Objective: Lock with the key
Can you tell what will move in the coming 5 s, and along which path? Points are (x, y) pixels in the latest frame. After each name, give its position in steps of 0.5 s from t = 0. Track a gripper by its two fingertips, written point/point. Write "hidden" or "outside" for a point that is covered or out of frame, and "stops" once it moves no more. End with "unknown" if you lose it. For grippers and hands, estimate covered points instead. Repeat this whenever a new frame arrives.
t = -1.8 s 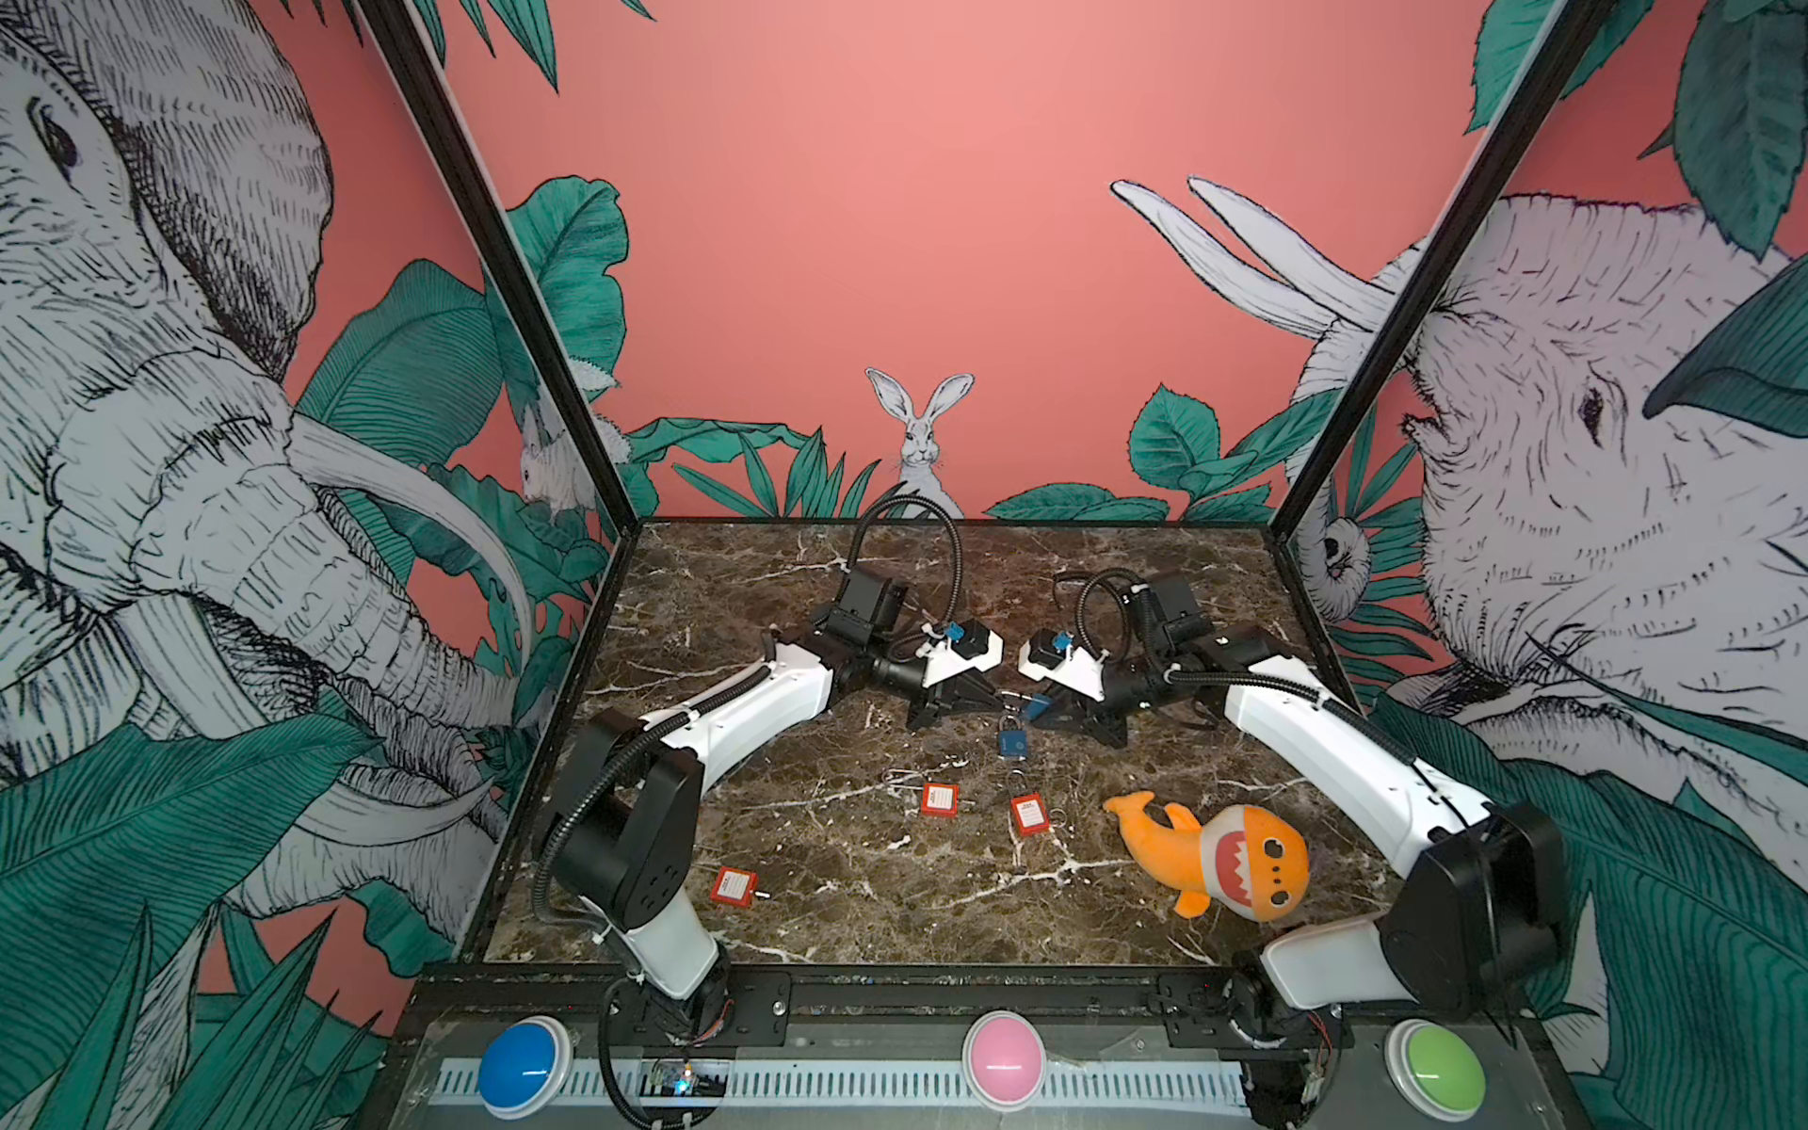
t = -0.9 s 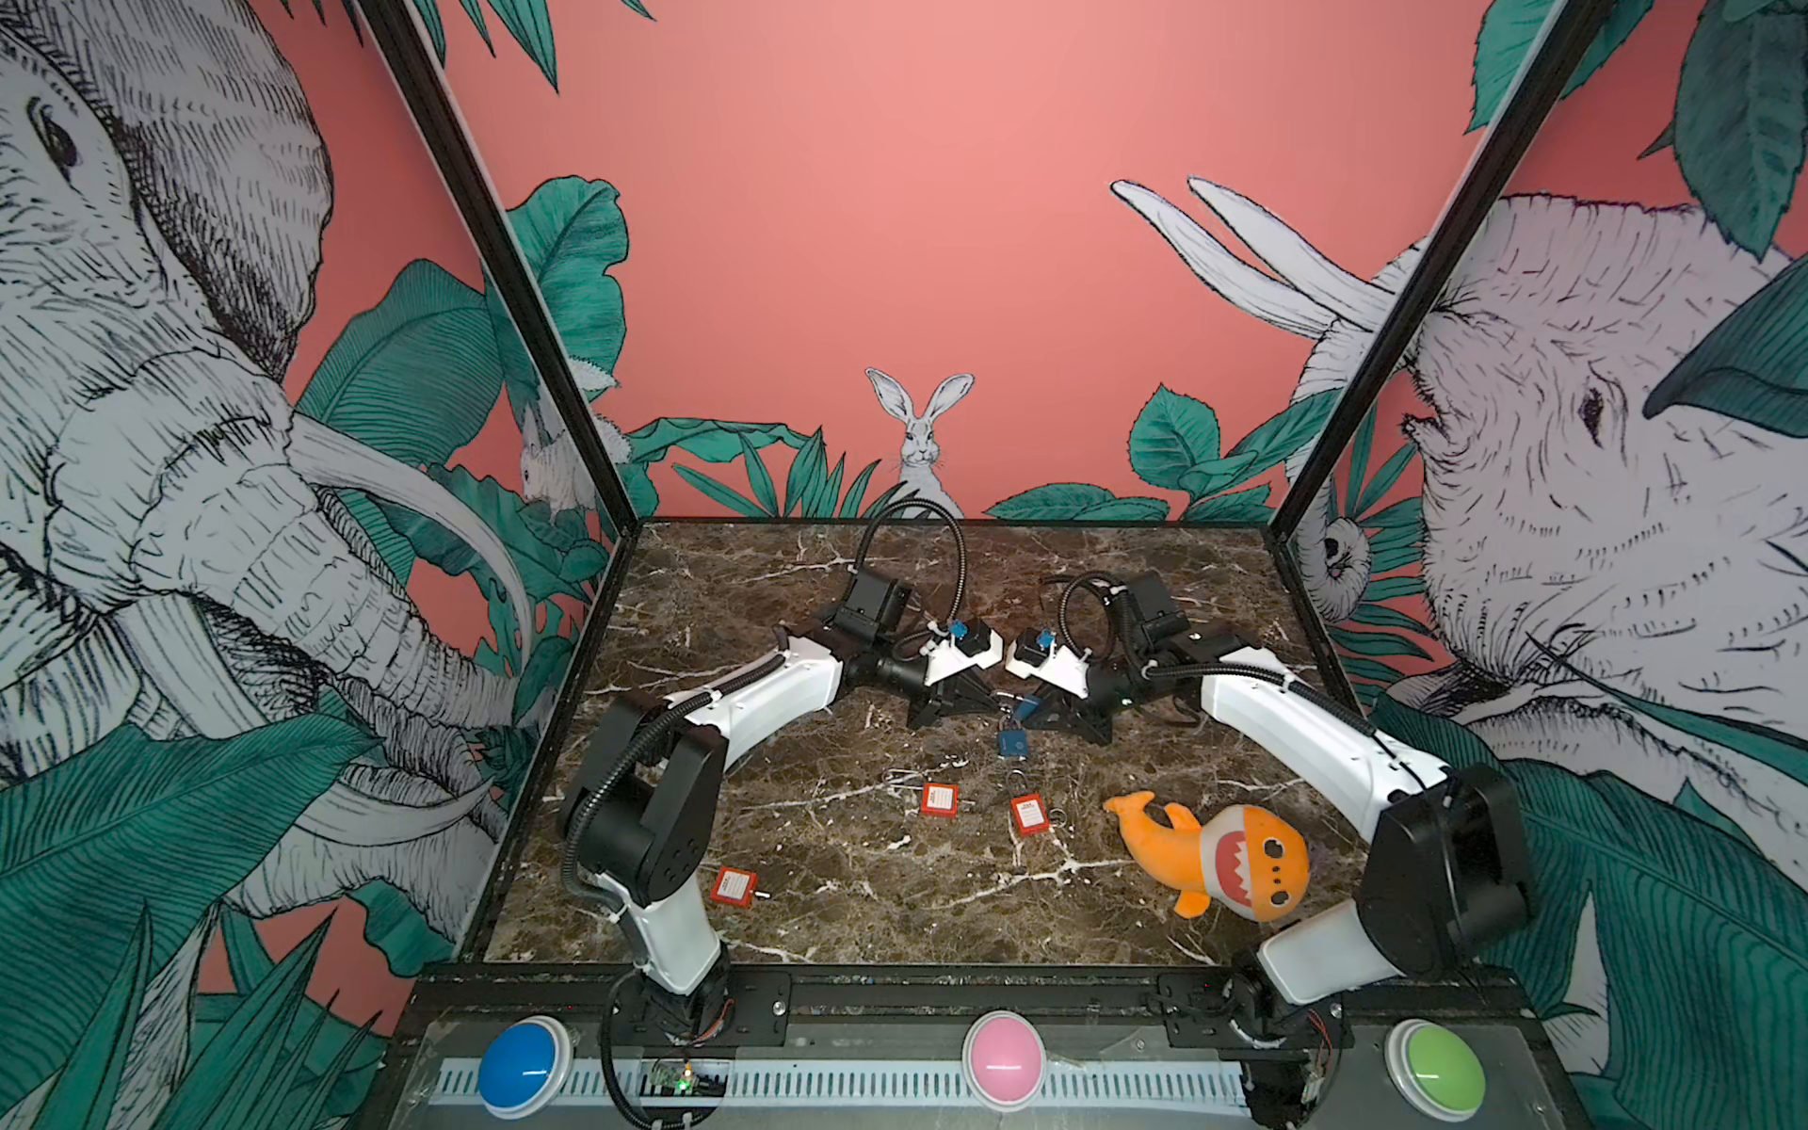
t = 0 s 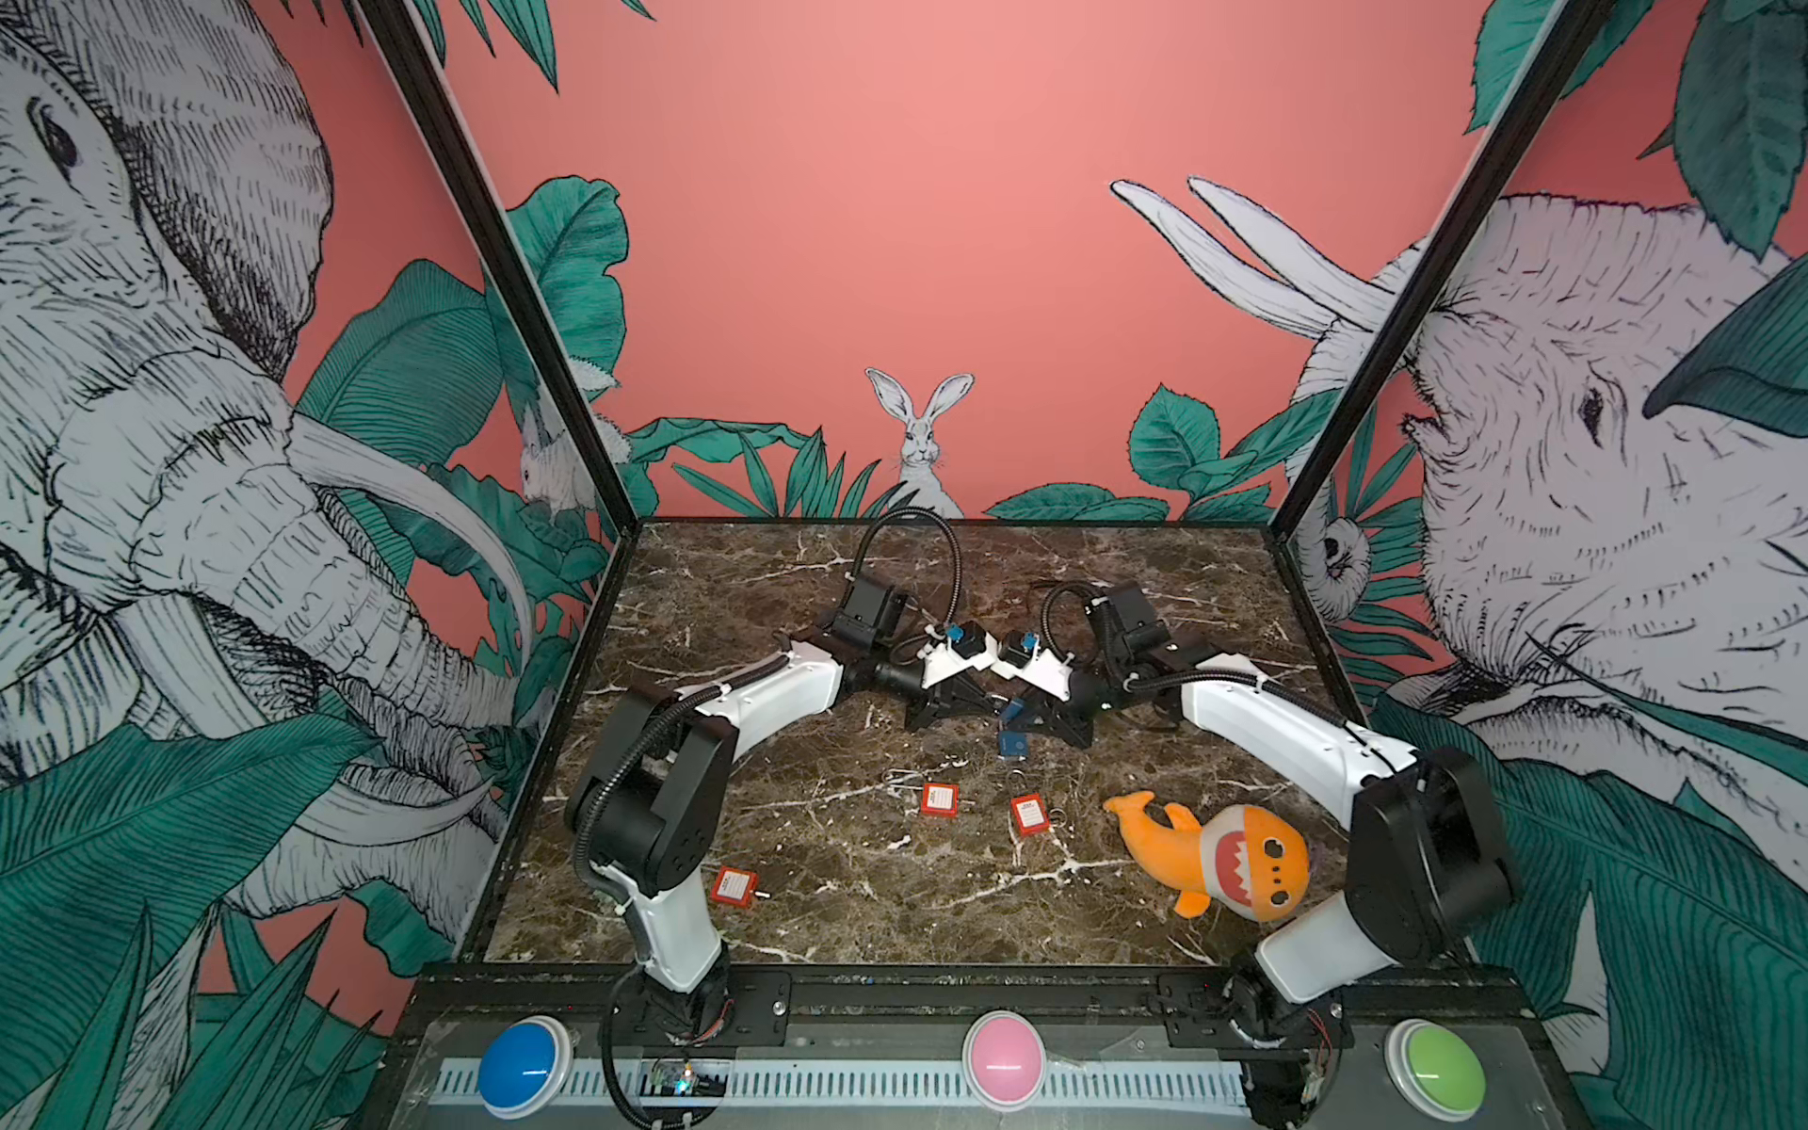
blue padlock: (1014, 712) (1009, 705) (1011, 699) (1007, 700) (1006, 705) (1006, 713) (995, 714) (982, 712) (958, 739) (950, 753) (954, 757)
left gripper: (997, 701)/(992, 709) (995, 698)/(989, 707) (992, 691)/(986, 699) (987, 692)/(981, 700) (984, 697)/(978, 705) (983, 700)/(977, 709) (975, 699)/(969, 708) (965, 698)/(959, 706) (944, 722)/(936, 728) (941, 736)/(932, 741) (945, 740)/(937, 743)
right gripper: (1020, 706)/(1014, 723) (1013, 702)/(1007, 716) (1043, 712)/(1040, 726) (1044, 712)/(1041, 727) (1031, 712)/(1028, 724) (1028, 714)/(1025, 725) (1046, 724)/(1043, 737) (1068, 736)/(1065, 750) stops

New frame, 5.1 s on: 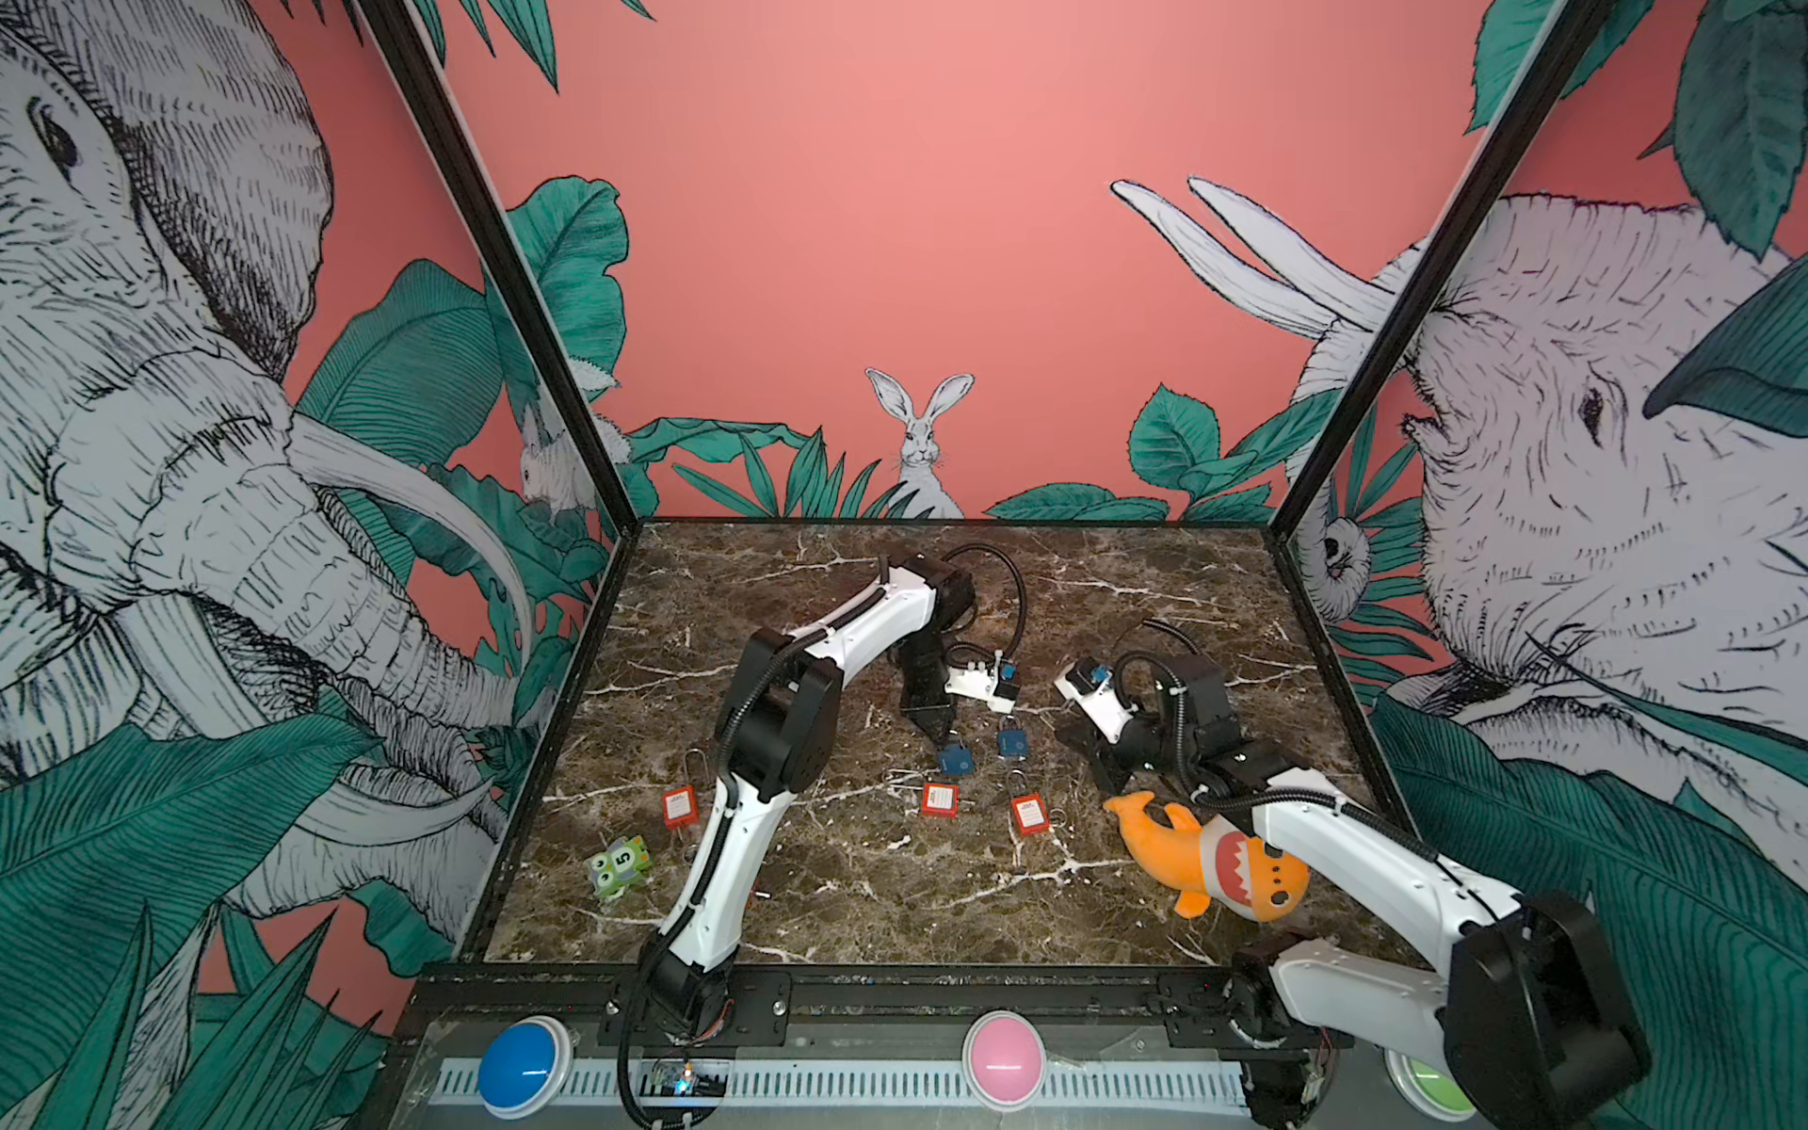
left gripper: (946, 740)/(938, 743) (954, 729)/(938, 732) (961, 718)/(940, 721) (942, 671)/(911, 685) (905, 640)/(868, 669) (890, 647)/(853, 681) (890, 647)/(853, 681) (889, 645)/(853, 681) (883, 642)/(849, 686) (874, 645)/(840, 697) (869, 651)/(836, 705)
right gripper: (1071, 732)/(1071, 746) (1059, 730)/(1058, 742) (1047, 729)/(1044, 740) (1022, 724)/(1025, 743) (989, 726)/(998, 752) (973, 733)/(982, 759) (969, 734)/(977, 760) (970, 738)/(980, 763) (959, 763)/(964, 789) (940, 794)/(935, 819) (938, 795)/(935, 819)

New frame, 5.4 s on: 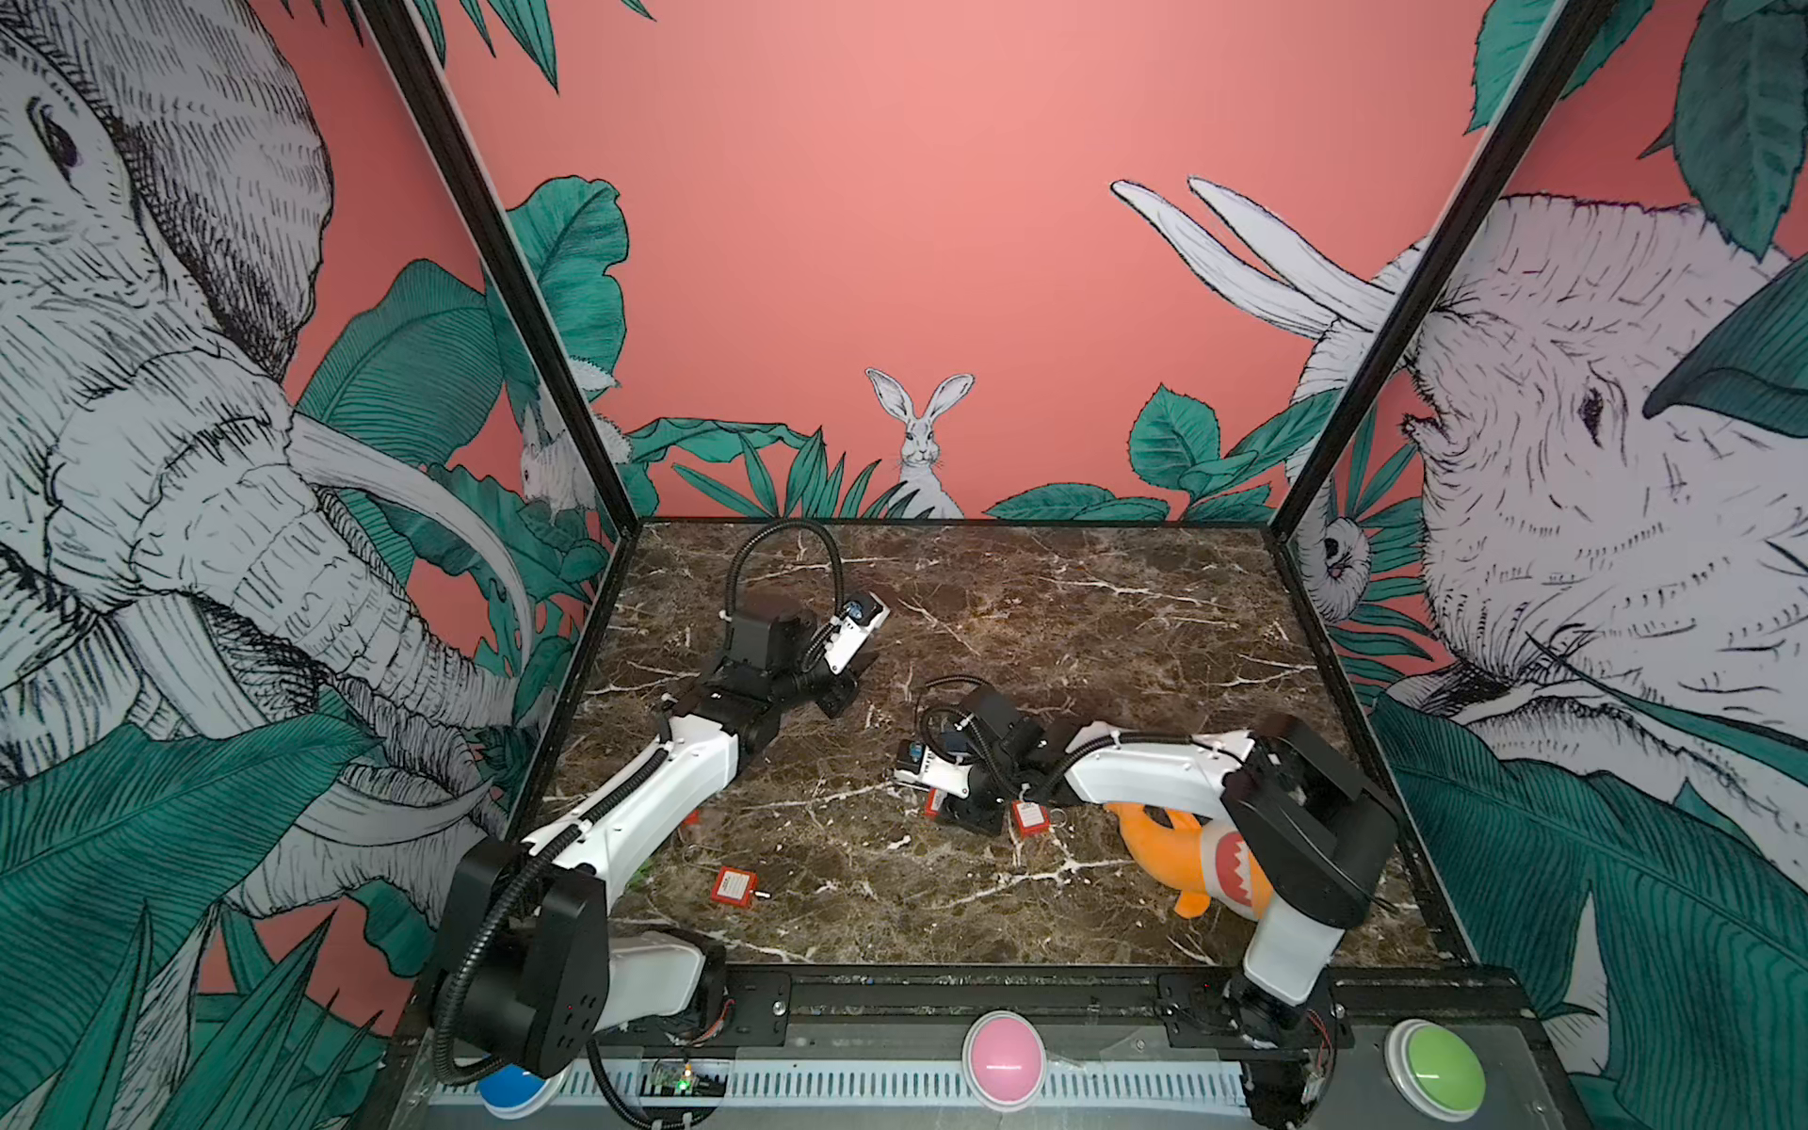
red padlock with white label: (938, 799) (975, 754) (979, 749) (980, 746) (978, 746) (975, 742) (975, 740) (988, 729) stops
left gripper: (867, 658)/(836, 712) (901, 698)/(884, 720) (907, 717)/(892, 734) (919, 722)/(906, 736) (932, 718)/(920, 730) (939, 715)/(930, 729) (943, 715)/(934, 729) (946, 715)/(937, 729) (951, 715)/(944, 727) stops
right gripper: (938, 797)/(935, 819) (977, 751)/(975, 771) (979, 748)/(977, 765) (980, 745)/(977, 762) (978, 743)/(975, 760) (977, 739)/(975, 758) stops

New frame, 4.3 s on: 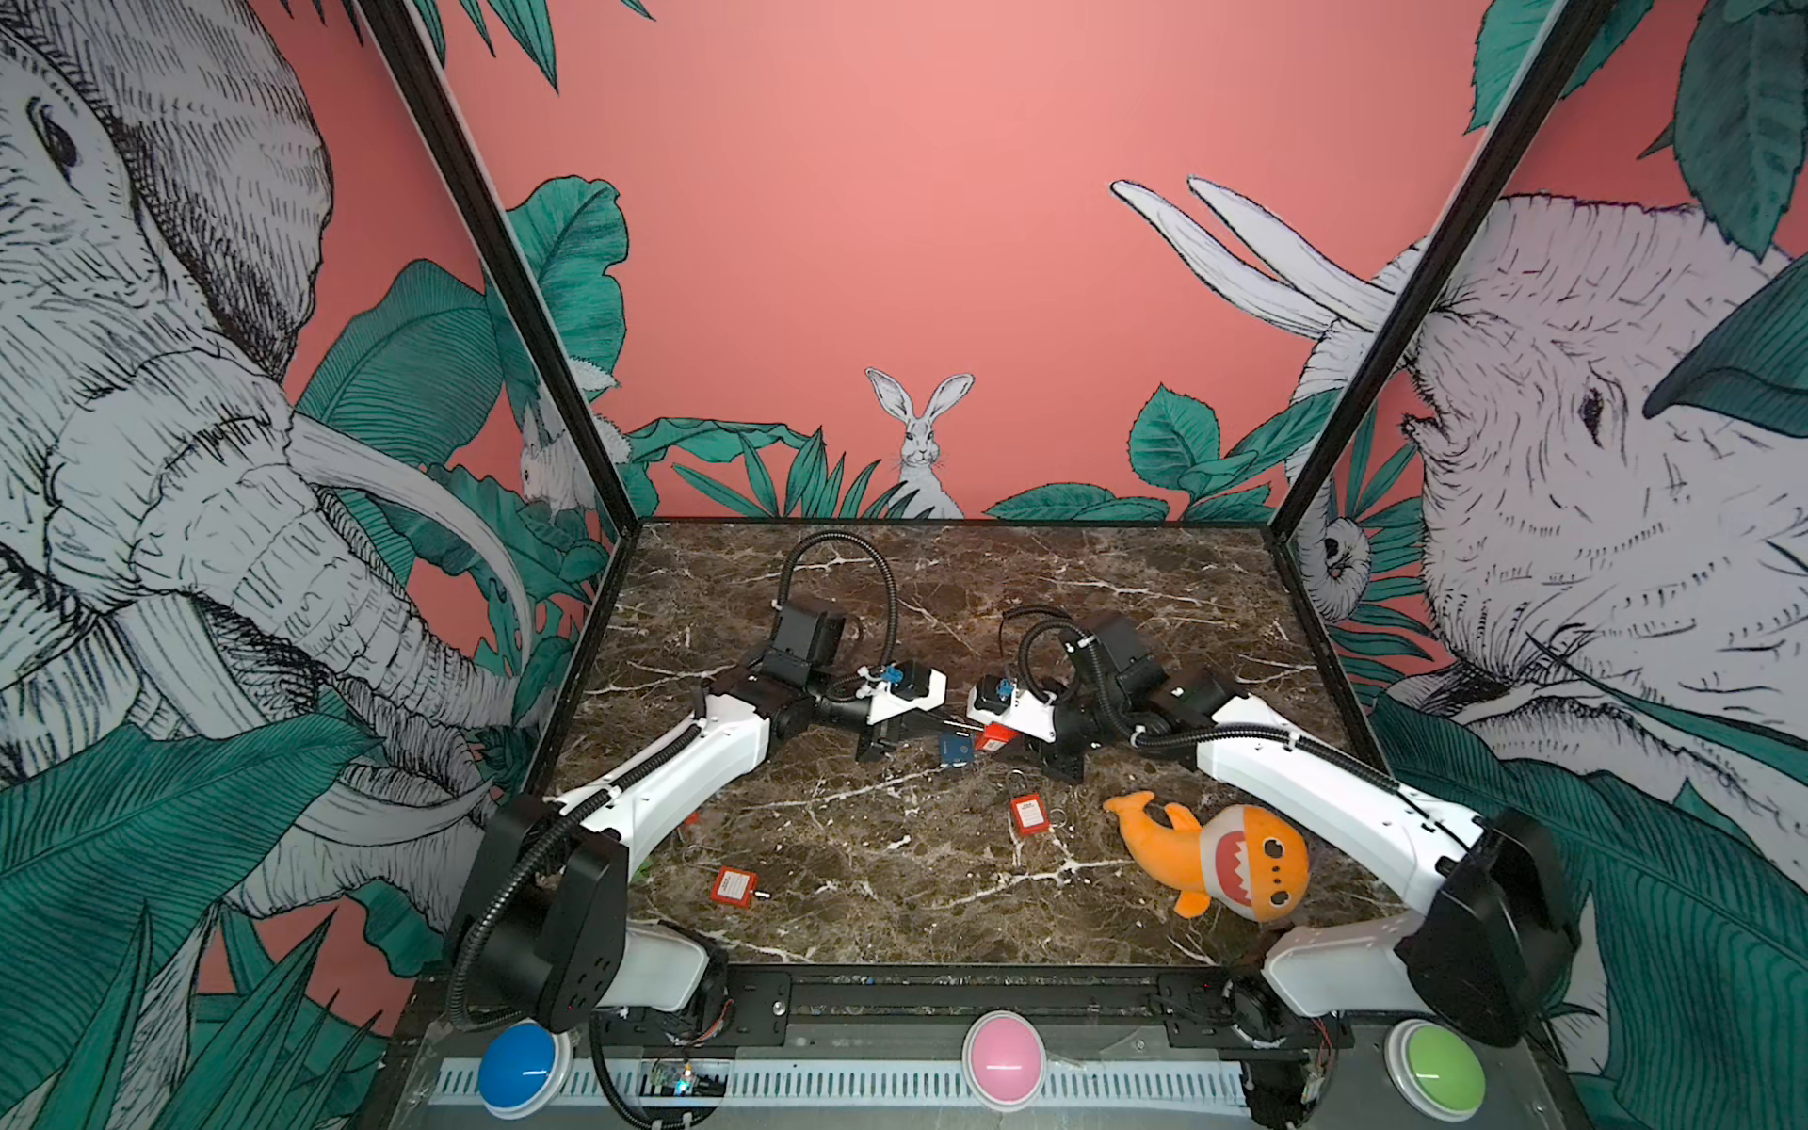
right gripper: (992, 732)/(989, 751) (990, 732)/(987, 751) (989, 732)/(986, 751) (989, 732)/(986, 751) (1028, 732)/(1025, 750) (1043, 733)/(1040, 749) (1032, 731)/(1030, 747) stops

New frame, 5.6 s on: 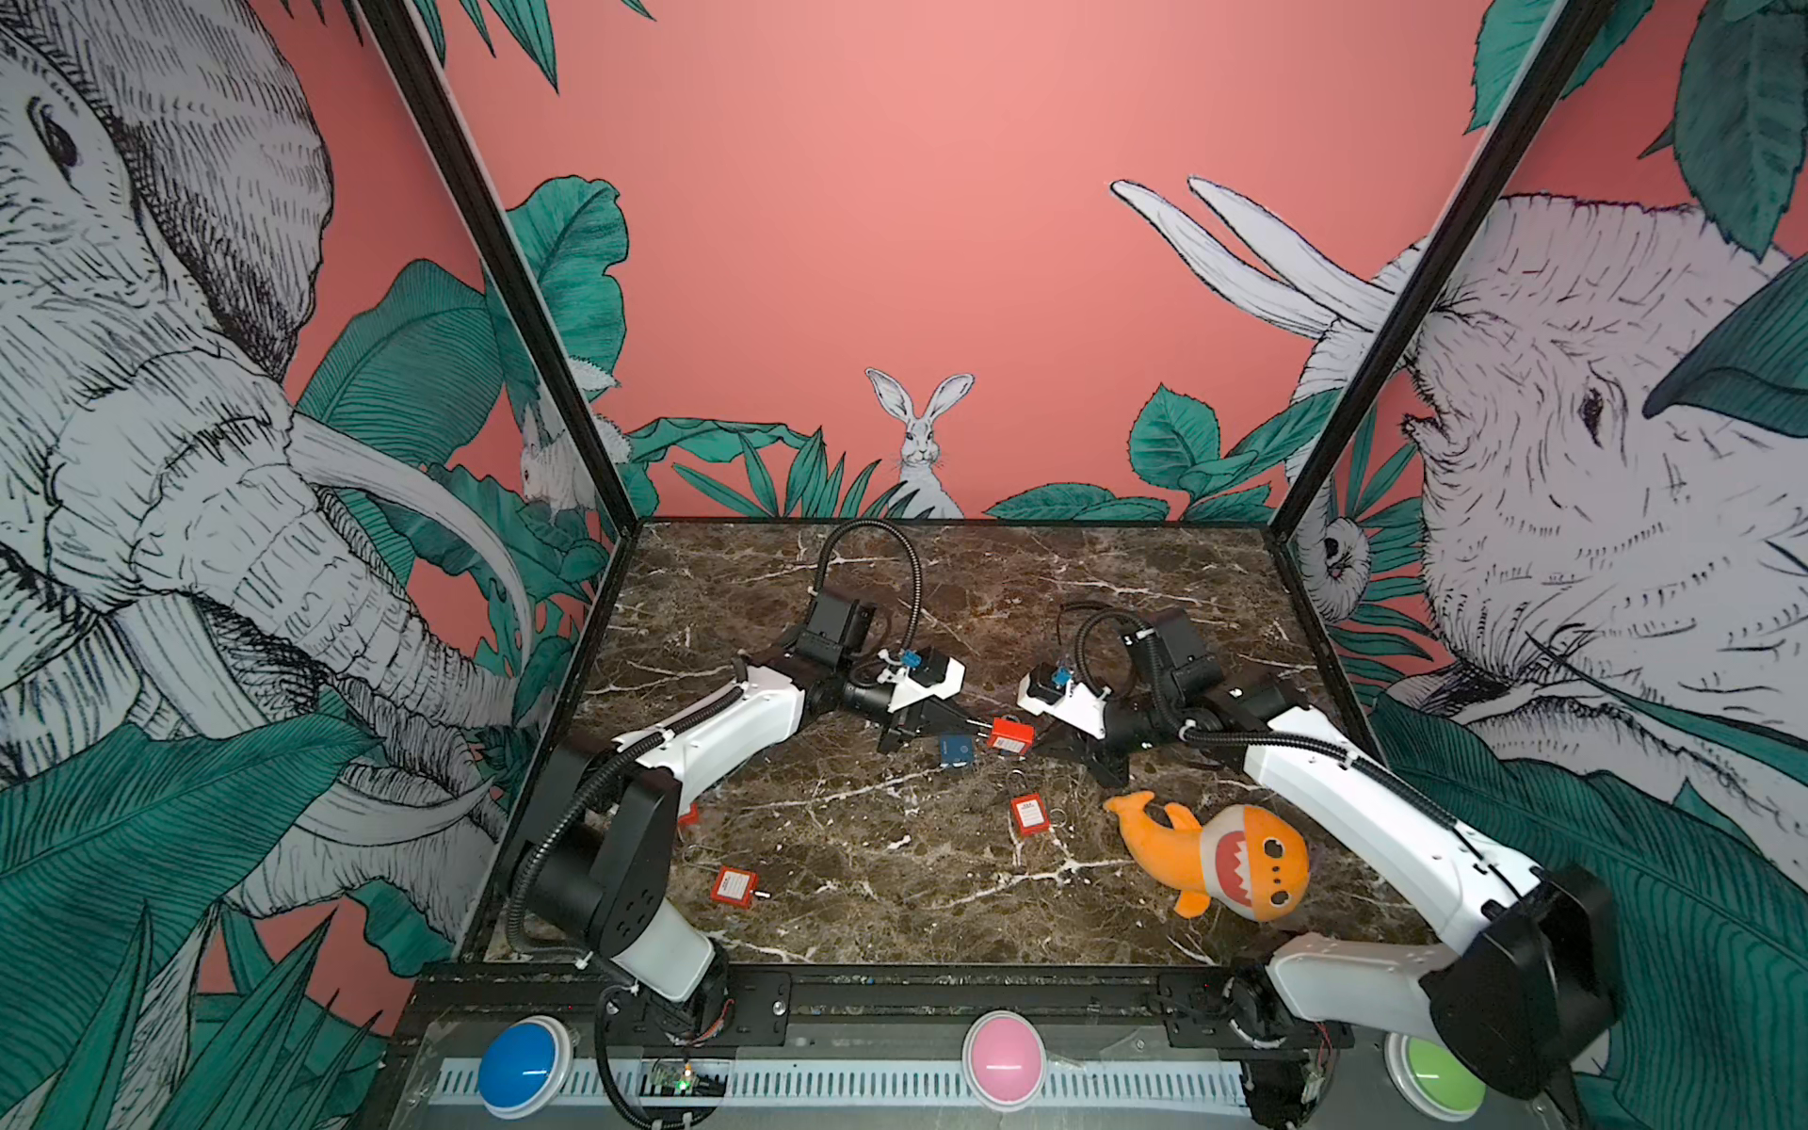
red padlock with white label: (1009, 734) (990, 743) (964, 793) (942, 840) (942, 843) (945, 836) (955, 832) stops
left gripper: (972, 723)/(966, 732) (958, 731)/(952, 740) (941, 773)/(934, 779) (931, 815)/(923, 820) (938, 818)/(930, 821) (944, 809)/(936, 812) (953, 802)/(941, 805) (966, 771)/(945, 773) (929, 723)/(900, 737) (881, 690)/(845, 720) (862, 679)/(825, 719)
right gripper: (1034, 737)/(1031, 749) (1060, 743)/(1059, 757) (1090, 729)/(1098, 754) (1094, 741)/(1103, 770) (1080, 748)/(1090, 781) (1073, 751)/(1086, 784) (1071, 753)/(1085, 787) (1067, 763)/(1081, 798) (1027, 795)/(1045, 833) (982, 825)/(1006, 864) (965, 823)/(994, 860)

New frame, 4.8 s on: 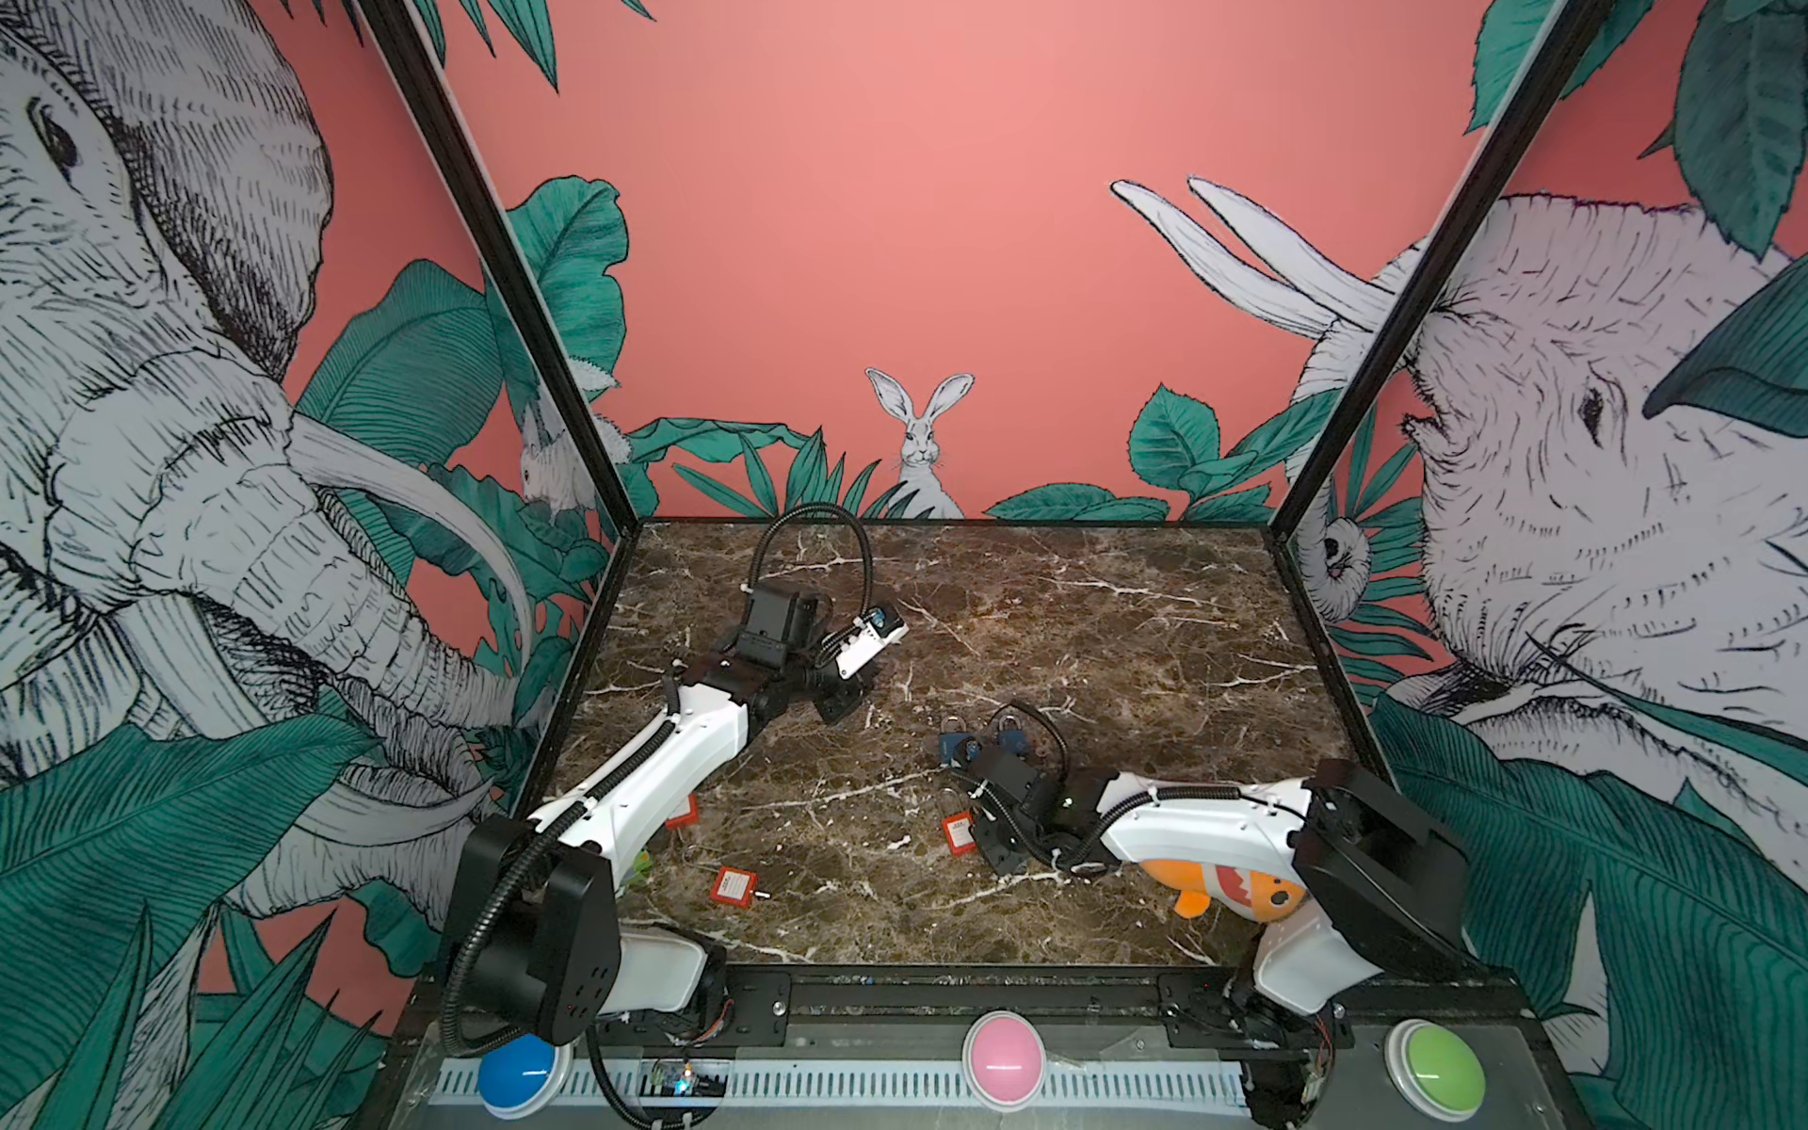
red padlock with white label: (732, 887) (732, 887) (732, 887) (732, 887) (732, 887) (732, 887) (732, 887) (737, 882) (750, 870) (759, 853) (767, 836)
left gripper: (873, 684)/(833, 720) (845, 672)/(814, 718) (788, 661)/(774, 709) (756, 664)/(748, 712) (741, 674)/(729, 722) (729, 763)/(702, 807) (727, 838)/(686, 885) (726, 859)/(694, 898) (735, 848)/(713, 874) (752, 820)/(735, 839) (769, 792)/(757, 804)
right gripper: (972, 831)/(997, 867) (955, 811)/(989, 850) (873, 811)/(904, 831) (799, 819)/(838, 833) (794, 832)/(833, 849) (809, 831)/(849, 845) (823, 797)/(864, 809) (829, 783)/(873, 795) (832, 778)/(874, 790) (838, 772)/(880, 785) (844, 766)/(886, 780)

